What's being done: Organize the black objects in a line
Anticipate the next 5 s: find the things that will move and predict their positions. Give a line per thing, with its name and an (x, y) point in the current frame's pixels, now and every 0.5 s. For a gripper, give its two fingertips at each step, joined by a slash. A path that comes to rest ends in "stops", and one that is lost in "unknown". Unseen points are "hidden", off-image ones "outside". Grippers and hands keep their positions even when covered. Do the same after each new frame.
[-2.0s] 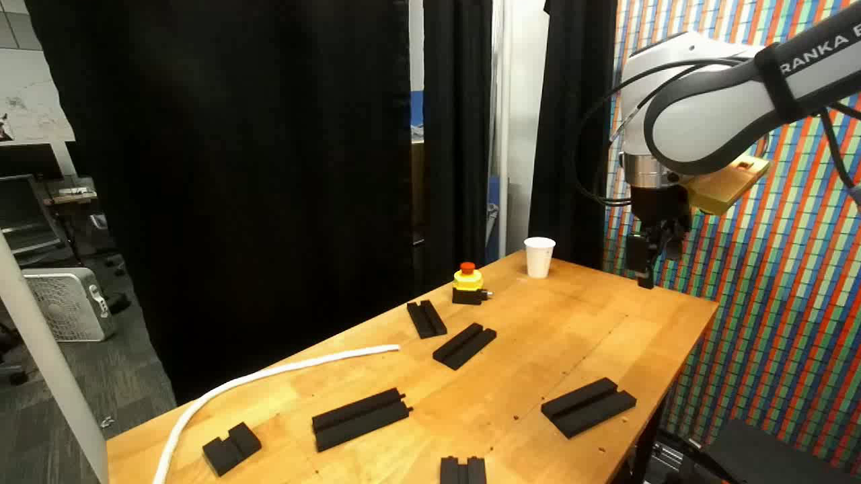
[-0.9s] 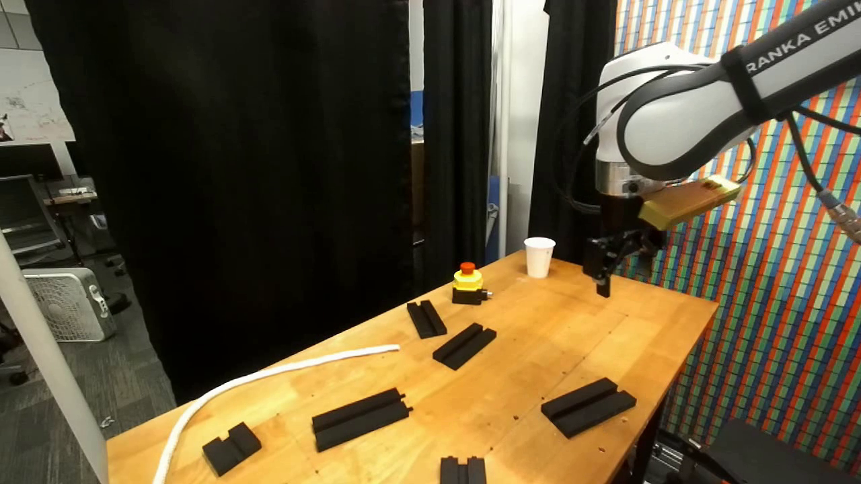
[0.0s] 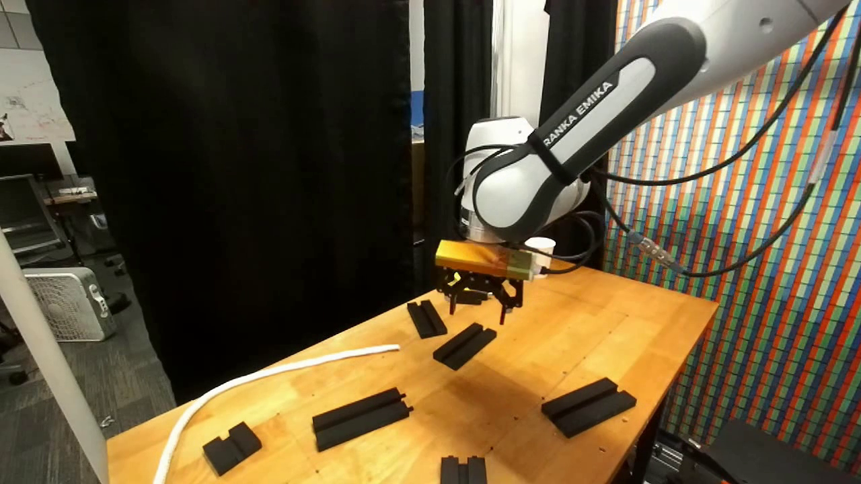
long black grooved block: (464, 346) (464, 346) (464, 346) (464, 346) (464, 346) (458, 352) (443, 365) (429, 378) (440, 367) (405, 394) (383, 441)
gripper: (501, 320)/(456, 312) (478, 336)/(442, 320) (471, 357)/(438, 340) (476, 363)/(443, 346) (477, 355)/(446, 339) (477, 359)/(446, 345) (467, 358)/(443, 348) (439, 386)/(412, 376) (456, 378)/(428, 366) (421, 401)/(388, 389) (404, 454)/(367, 440)

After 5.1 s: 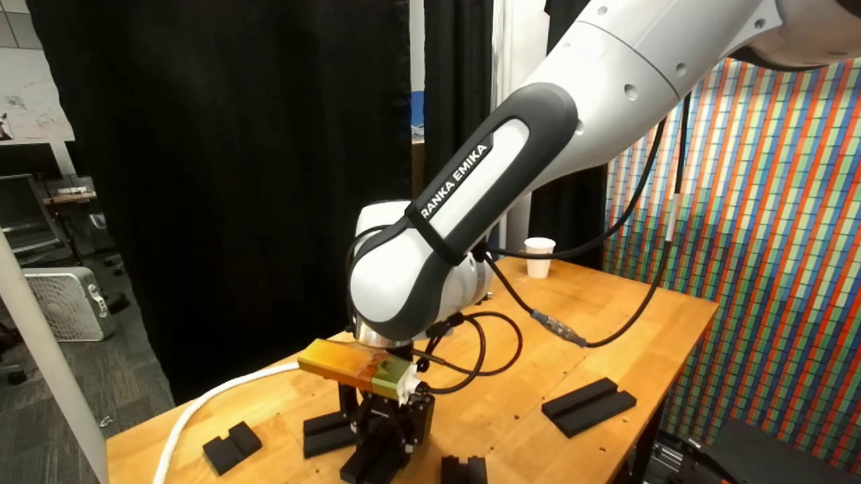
long black grooved block: (381, 448) (403, 457) (409, 457) (406, 452) stops
long black grooved block: (352, 426) (352, 426) (352, 426) (352, 426) (352, 426) (352, 426) (352, 426) (351, 429) (346, 429) (365, 390) (399, 355)
gripper: (404, 460)/(366, 446) (429, 483)/(390, 469) (427, 473)/(390, 459) (422, 470)/(379, 451) (402, 443)/(354, 422) (388, 417)/(353, 392) (378, 437)/(352, 407) (364, 448)/(343, 416) (357, 440)/(342, 416) (372, 410)/(354, 389) (414, 355)/(390, 340)

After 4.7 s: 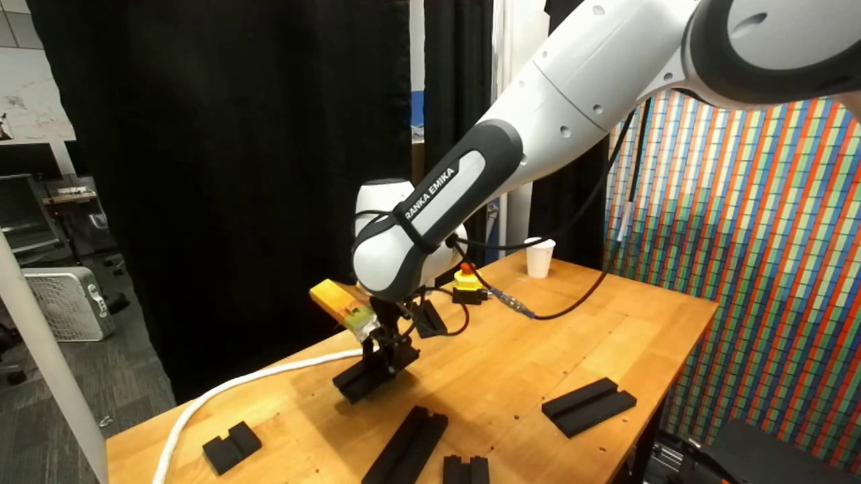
long black grooved block: (375, 368) (418, 346) (436, 359) (446, 373) (443, 387) (441, 393) (436, 396) stops
gripper: (391, 377)/(370, 360) (438, 352)/(411, 340) (468, 360)/(438, 352) (466, 376)/(435, 369) (466, 389)/(434, 380) (465, 392)/(433, 384) (459, 396)/(428, 387) (457, 399)/(426, 390) (452, 399)/(421, 390) (446, 390)/(401, 378) (437, 380)/(381, 374)

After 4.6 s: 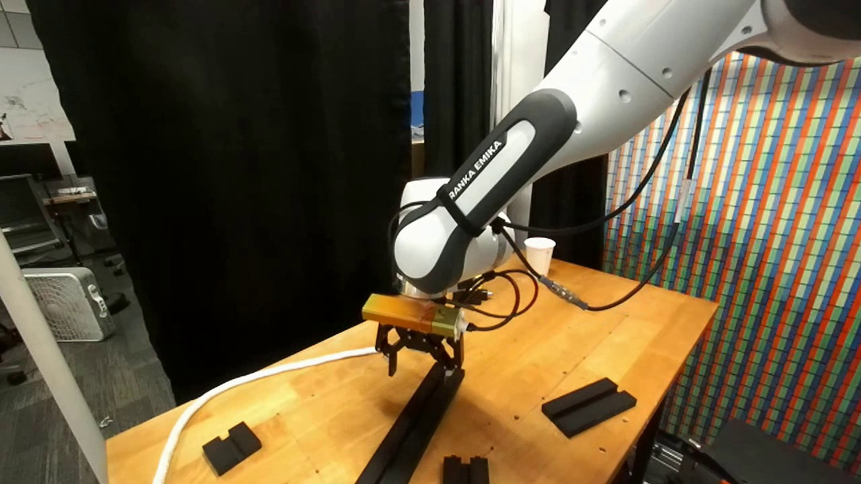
medium black grooved block: (465, 480) (465, 480) (465, 480) (465, 480) (465, 480) (464, 480) (462, 480) (465, 445) (470, 388) (476, 330) (456, 330)
gripper: (442, 384)/(395, 374) (441, 388)/(382, 382) (469, 455)/(402, 451) outside outside outside outside (489, 469)/(445, 460) (511, 379)/(473, 373) (500, 321)/(469, 314) (472, 324)/(444, 317)

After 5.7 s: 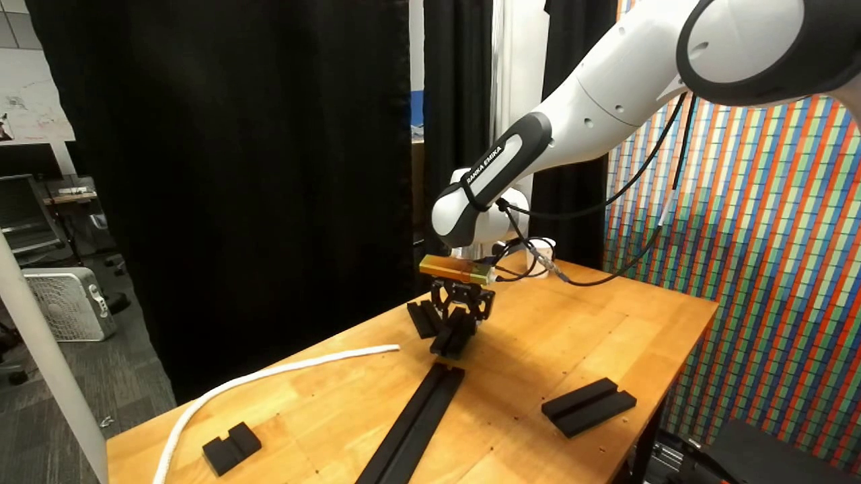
medium black grooved block: (453, 335) (456, 338) (459, 343) (458, 347) (457, 350) stops
gripper: (474, 333)/(448, 326) (477, 337)/(451, 331) (480, 341)/(453, 335) (484, 343)/(457, 337) (480, 348)/(454, 342) (476, 349)/(449, 343) stops

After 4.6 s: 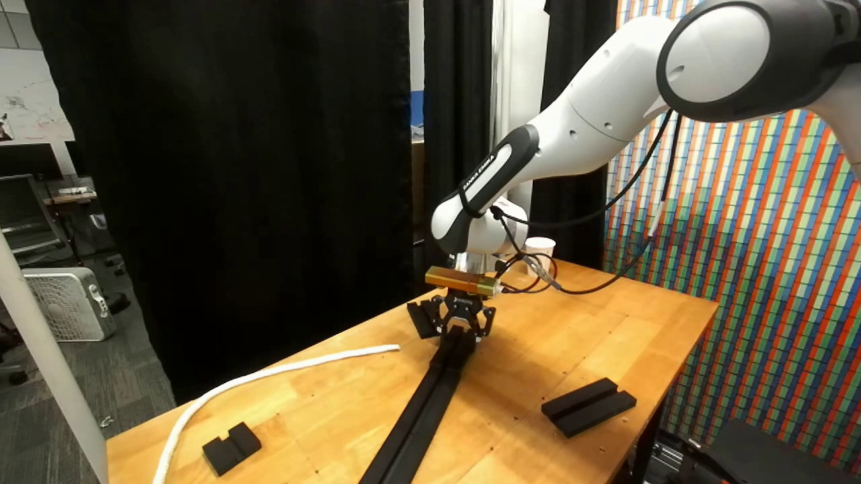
gripper: (474, 351)/(446, 344) (475, 353)/(448, 346) (476, 354)/(448, 347) (478, 356)/(450, 349) (478, 358)/(450, 351) (475, 358)/(448, 352) (475, 359)/(447, 352) (474, 363)/(435, 355) (465, 347)/(426, 337) (483, 362)/(443, 346) (507, 414)/(474, 386)

